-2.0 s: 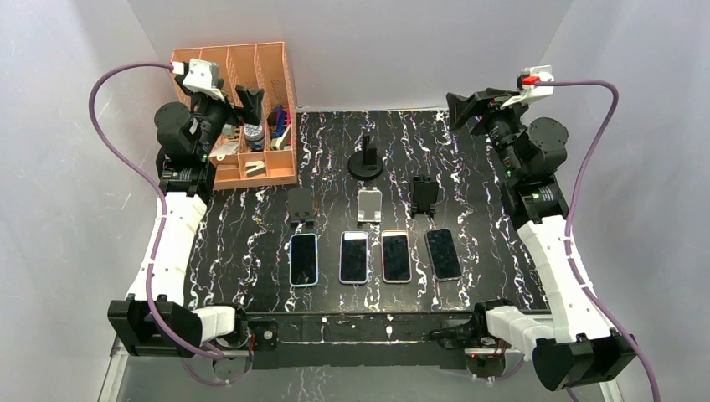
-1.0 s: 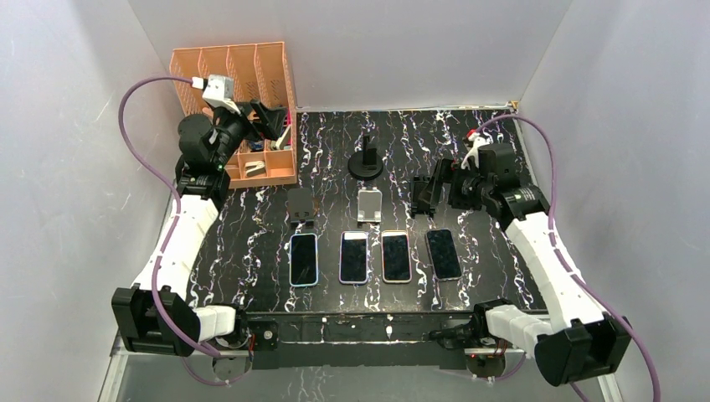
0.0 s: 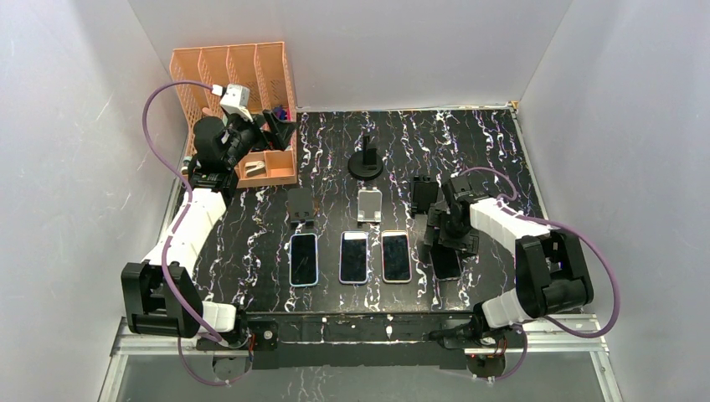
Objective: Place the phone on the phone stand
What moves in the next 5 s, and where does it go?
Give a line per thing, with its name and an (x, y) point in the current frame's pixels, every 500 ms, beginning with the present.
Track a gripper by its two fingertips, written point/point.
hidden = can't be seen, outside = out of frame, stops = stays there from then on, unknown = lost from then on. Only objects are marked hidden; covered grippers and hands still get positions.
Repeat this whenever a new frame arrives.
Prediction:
black smartphone: (444, 254) (442, 254) (438, 253) (435, 232) (425, 221) (414, 221) (412, 217) (408, 216) (375, 144) (376, 133) (375, 133)
robot's left gripper: (267, 116)/(295, 122) (267, 115)/(296, 122) (298, 133)/(321, 141) (366, 178)/(384, 190) (392, 186)/(409, 201) (404, 184)/(413, 193) (406, 195)/(408, 197) (406, 199)/(407, 200) (360, 128)/(361, 129) (353, 116)/(353, 117) (353, 117)/(353, 118)
robot's right gripper: (428, 250)/(458, 257) (426, 253)/(454, 257) (420, 254)/(448, 256) (423, 226)/(451, 229) (410, 220)/(438, 218) (401, 223)/(427, 218) (399, 219)/(426, 213) (393, 201)/(422, 193) (419, 147)/(441, 138) (382, 159)/(390, 147) (378, 155)/(382, 147)

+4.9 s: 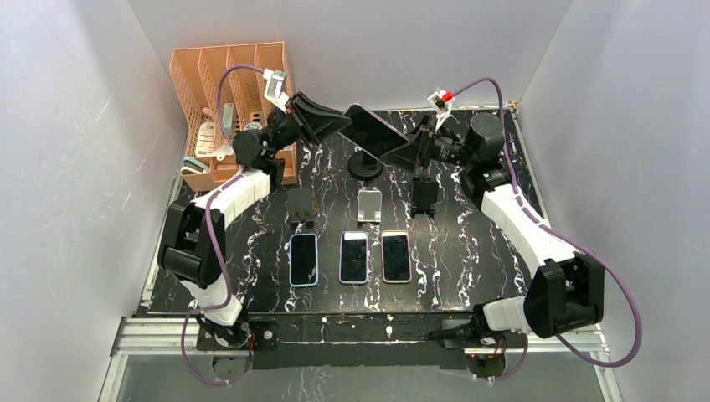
black smartphone: (375, 133) (372, 133) (372, 134) (372, 135) (369, 137) (371, 136) (402, 120) (409, 105) (388, 128) (375, 148) (375, 137)
robot's left gripper: (353, 116)/(353, 118) (355, 119)/(354, 120) (356, 121)/(356, 122) (357, 121)/(357, 121) (357, 122)/(356, 123) (367, 122)/(362, 126) (336, 89)/(331, 94) (325, 127)/(337, 136) (340, 130)/(354, 148) (347, 143)/(360, 161) (326, 147)/(341, 160)
robot's right gripper: (379, 156)/(384, 147) (371, 160)/(373, 155) (371, 164)/(372, 161) (371, 165)/(372, 163) (370, 169)/(371, 167) (369, 165)/(370, 163) (405, 137)/(406, 135) (413, 129)/(414, 126) (392, 145)/(392, 142) stops

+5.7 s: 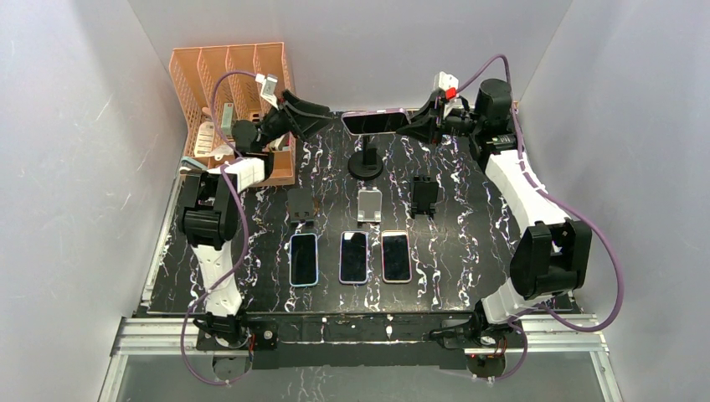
robot's left gripper: (330, 108)/(333, 119) (346, 113)/(346, 126) (358, 112)/(357, 125) (359, 119)/(358, 126) (359, 124)/(359, 126) (362, 130)/(362, 132) (363, 133)/(363, 135) (363, 132)/(362, 133) (362, 128)/(362, 130) stops
robot's right gripper: (396, 128)/(397, 125) (395, 126)/(396, 123) (393, 130)/(394, 126) (390, 131)/(391, 128) (389, 131)/(390, 128) (384, 135)/(382, 120) (382, 129)/(380, 123) (378, 132)/(374, 121) (375, 124)/(372, 114) (374, 116)/(373, 113) (375, 116)/(375, 115)

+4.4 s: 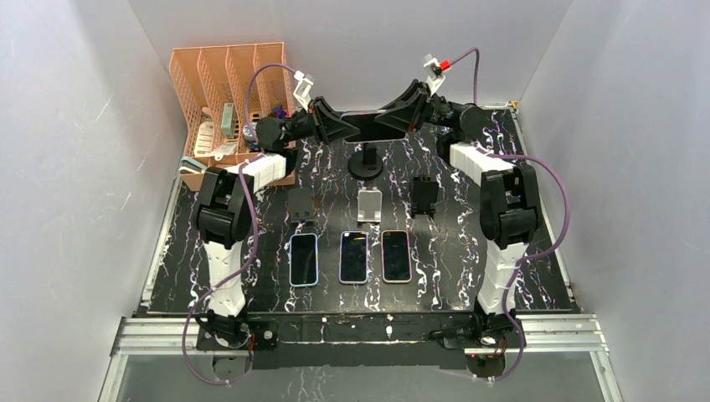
black smartphone: (373, 127) (383, 125) (403, 126) (395, 139) (384, 149) (384, 149) (384, 149) (383, 150) (382, 151) stops
robot's left gripper: (361, 128)/(361, 129) (360, 125)/(359, 130) (343, 130)/(349, 139) (353, 143)/(361, 155) (359, 143)/(366, 154) (365, 148)/(370, 160) (373, 150)/(376, 157) (373, 151)/(374, 154) stops
robot's right gripper: (374, 117)/(373, 113) (374, 116)/(374, 114) (410, 111)/(410, 110) (391, 130)/(391, 128) (383, 142)/(382, 140) (383, 140)/(383, 138) (384, 138)/(384, 136) (384, 142)/(384, 139) (383, 145)/(383, 142) stops

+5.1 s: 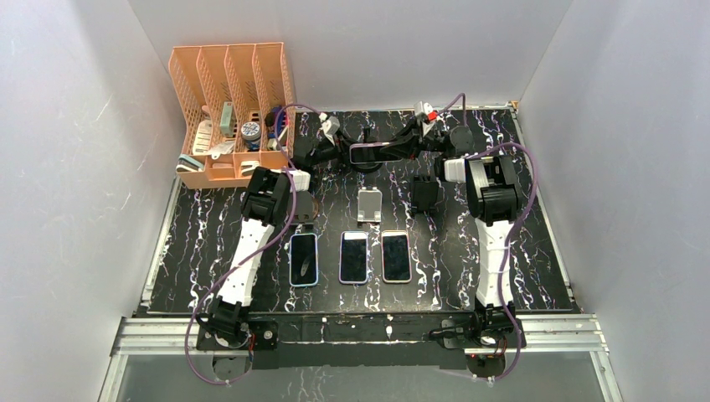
black smartphone: (377, 152) (376, 152) (375, 152) (371, 149) (367, 143) (367, 144) (368, 143) (378, 141) (387, 123) (394, 79) (379, 97)
robot's right gripper: (381, 148)/(381, 146) (380, 147)/(380, 145) (381, 152)/(380, 149) (377, 145)/(377, 143) (375, 142)/(374, 140) (375, 144)/(374, 142) (375, 143)/(374, 141) (392, 142)/(392, 140) (395, 113)/(395, 111) (404, 76)/(405, 75) (381, 96)/(382, 94)

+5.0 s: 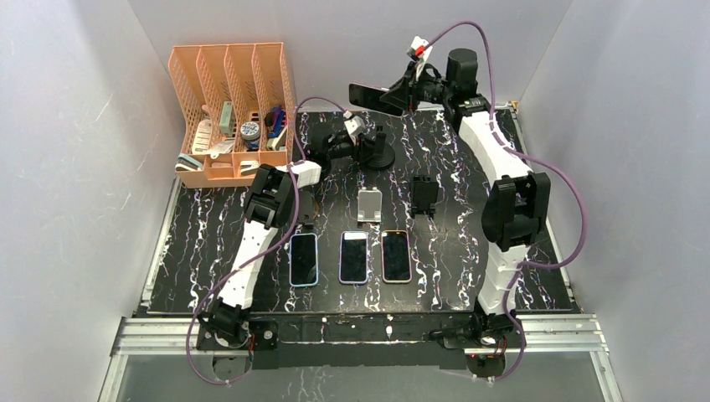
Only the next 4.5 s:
black smartphone: (377, 99) (379, 124) (378, 133) (376, 141) (375, 142) (371, 145) (364, 146) stops
robot's right gripper: (381, 96)/(382, 94) (386, 126)/(387, 125) (390, 138)/(391, 137) (386, 136)/(387, 134) (383, 143)/(384, 141) (379, 146)/(380, 144) (374, 147)/(374, 145) (368, 149)/(369, 147) stops

